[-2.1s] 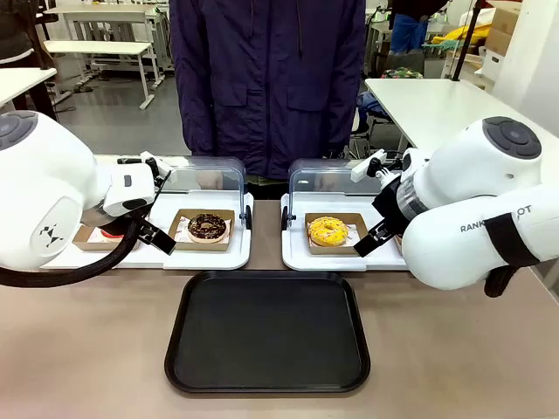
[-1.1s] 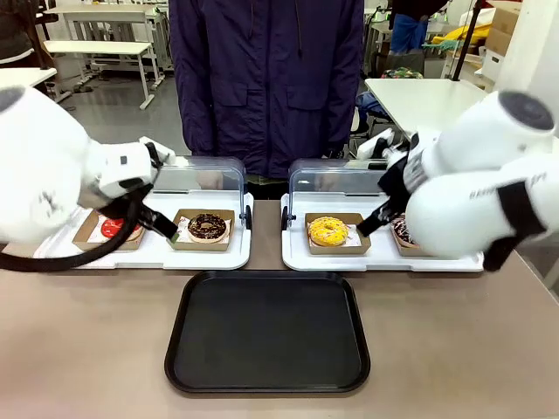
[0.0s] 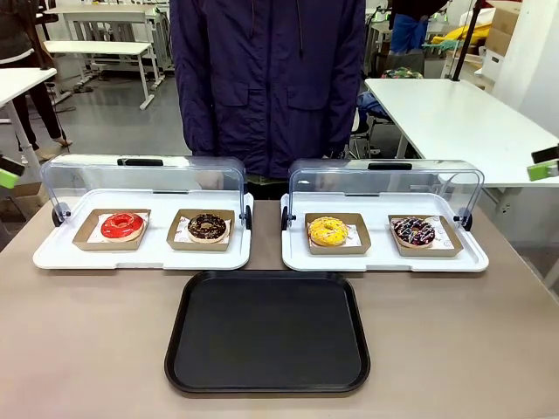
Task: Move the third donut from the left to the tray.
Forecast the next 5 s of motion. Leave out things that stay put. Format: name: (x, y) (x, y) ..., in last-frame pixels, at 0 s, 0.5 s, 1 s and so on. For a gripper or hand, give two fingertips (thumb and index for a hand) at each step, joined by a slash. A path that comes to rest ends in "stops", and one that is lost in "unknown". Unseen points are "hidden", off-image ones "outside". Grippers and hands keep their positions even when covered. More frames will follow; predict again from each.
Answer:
robot's left gripper: (9, 184)/(18, 172) outside/(2, 178) outside/(2, 176) stops
robot's right gripper: (538, 158)/(535, 171) outside outside stops

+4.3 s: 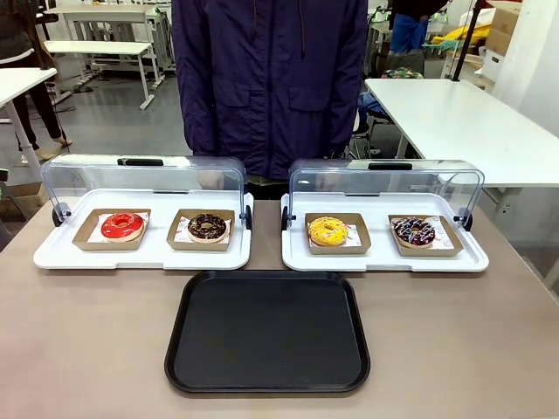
hand on the left: (219, 189)/(212, 198) (221, 189)/(214, 198) (221, 189)/(214, 198) (221, 189)/(214, 198) (220, 189)/(213, 198) (219, 189)/(212, 198) (217, 189)/(210, 198) (212, 189)/(205, 198) (202, 189)/(195, 198) (185, 189)/(178, 199) (192, 189)/(185, 199)
hand on the right: (318, 189)/(324, 199) (319, 189)/(325, 199) (319, 189)/(325, 199) (319, 189)/(325, 199) (319, 189)/(325, 199) (330, 148)/(332, 160) (335, 134)/(335, 151) (332, 144)/(333, 165) (329, 147)/(333, 168) stops

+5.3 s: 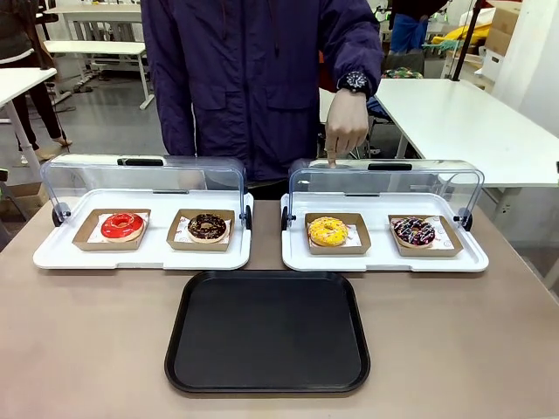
hand on the left: (200, 189)/(193, 199) (208, 189)/(201, 198) (212, 189)/(205, 198) stops
robot's right gripper: (557, 164)/outside (495, 142)/(499, 160) (429, 166)/(433, 189) (414, 177)/(416, 202) (407, 180)/(409, 204) (375, 203)/(379, 229) (369, 210)/(373, 236) (368, 214)/(372, 240) (366, 231)/(370, 260) (361, 232)/(366, 262) (356, 228)/(362, 256)

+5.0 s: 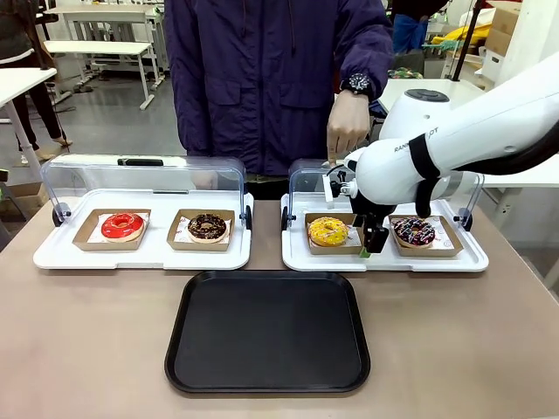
yellow donut in cardboard box: (337, 233) (337, 233) (337, 233) (337, 233) (335, 232) (335, 232) (333, 225) (336, 213) (326, 224) (313, 242) (298, 261)
hand on the right: (329, 148)/(333, 168) (329, 148)/(333, 168) (329, 148)/(333, 168) (329, 148)/(333, 168) (329, 148)/(333, 168) (306, 121)/(302, 137) (315, 174)/(318, 187) (316, 188)/(321, 199) stops
robot's right gripper: (356, 228)/(362, 256) (357, 232)/(362, 259) (356, 249)/(357, 254) (357, 249)/(359, 258) (357, 252)/(357, 253) (357, 252)/(357, 253) (355, 245)/(355, 245) (360, 230)/(360, 231) (364, 240)/(364, 240) (348, 260)/(348, 261) (328, 291)/(328, 292)

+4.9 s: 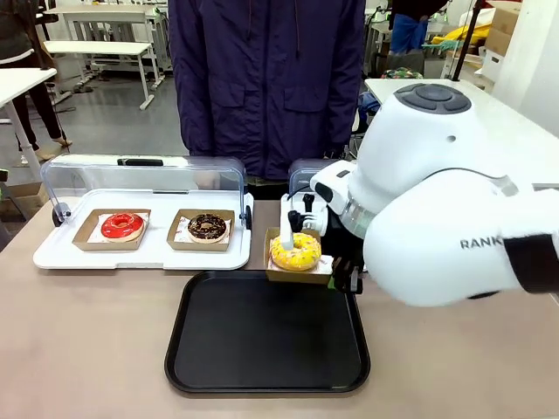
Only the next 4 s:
yellow donut in cardboard box: (302, 256) (285, 283) (279, 304) (273, 316) (272, 321) (273, 323) stops
robot's right gripper: (331, 286)/(331, 287) (319, 310)/(319, 310) (313, 332)/(313, 333) (307, 344)/(308, 344) (305, 352)/(305, 352) (306, 354)/(307, 360) (306, 347)/(308, 366) (305, 314)/(312, 356) (310, 305)/(317, 352)

